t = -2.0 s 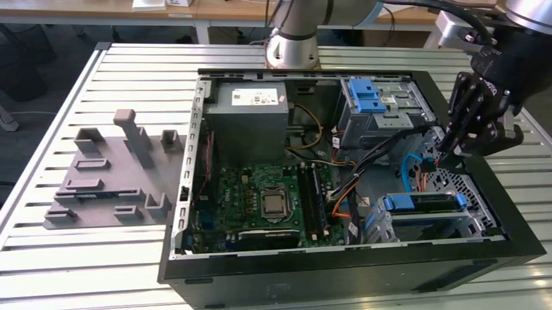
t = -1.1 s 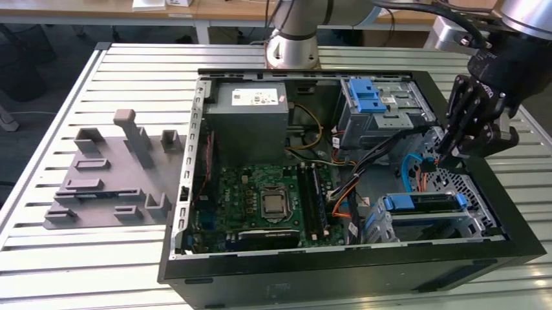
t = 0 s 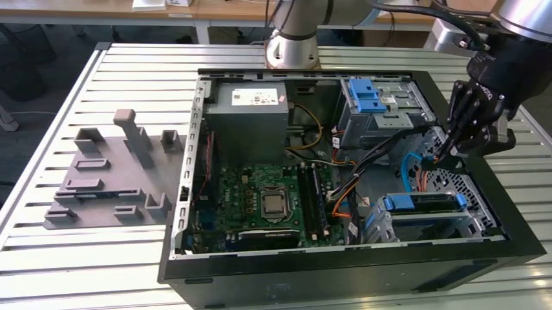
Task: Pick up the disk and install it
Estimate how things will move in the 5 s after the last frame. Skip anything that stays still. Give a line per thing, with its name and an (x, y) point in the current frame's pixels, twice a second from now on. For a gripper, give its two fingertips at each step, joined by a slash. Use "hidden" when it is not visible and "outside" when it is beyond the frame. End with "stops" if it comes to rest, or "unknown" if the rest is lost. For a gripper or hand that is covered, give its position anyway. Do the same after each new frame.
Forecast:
gripper: (446, 159)/(447, 163) (445, 161)/(447, 164) (446, 163)/(448, 166) (447, 165)/(449, 169) (447, 167)/(449, 170) (446, 170)/(448, 173) (446, 173)/(448, 176) (447, 175)/(449, 179) stops

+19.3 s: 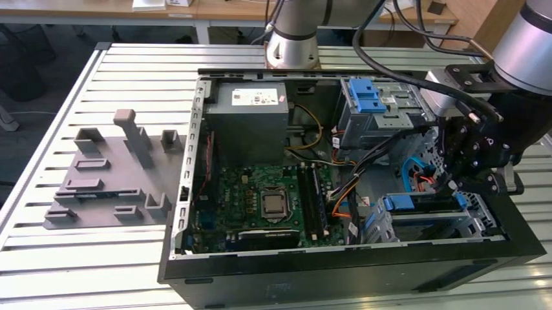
gripper: (444, 190)/(444, 191) (442, 190)/(443, 191) (441, 191)/(441, 191) (441, 190)/(441, 190) (443, 187)/(443, 188) (443, 186)/(444, 187) (440, 186)/(440, 186) (439, 185)/(439, 185) (436, 183)/(436, 183) (437, 179)/(437, 180) (437, 175)/(438, 176)

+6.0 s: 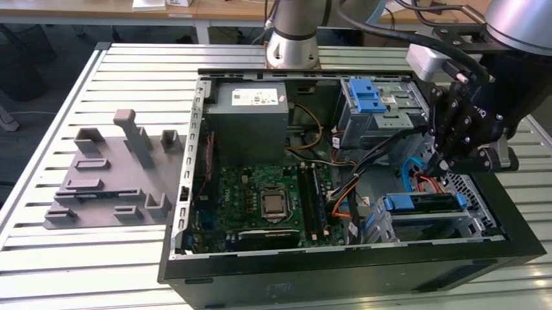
gripper: (434, 173)/(435, 173) (433, 169)/(433, 170) (430, 164)/(430, 165) (427, 162)/(429, 166) (425, 160)/(429, 169) (424, 162)/(428, 171) (422, 163)/(427, 172) (422, 164)/(426, 173) (420, 164)/(422, 168) (420, 165)/(422, 169) (420, 170)/(422, 174)

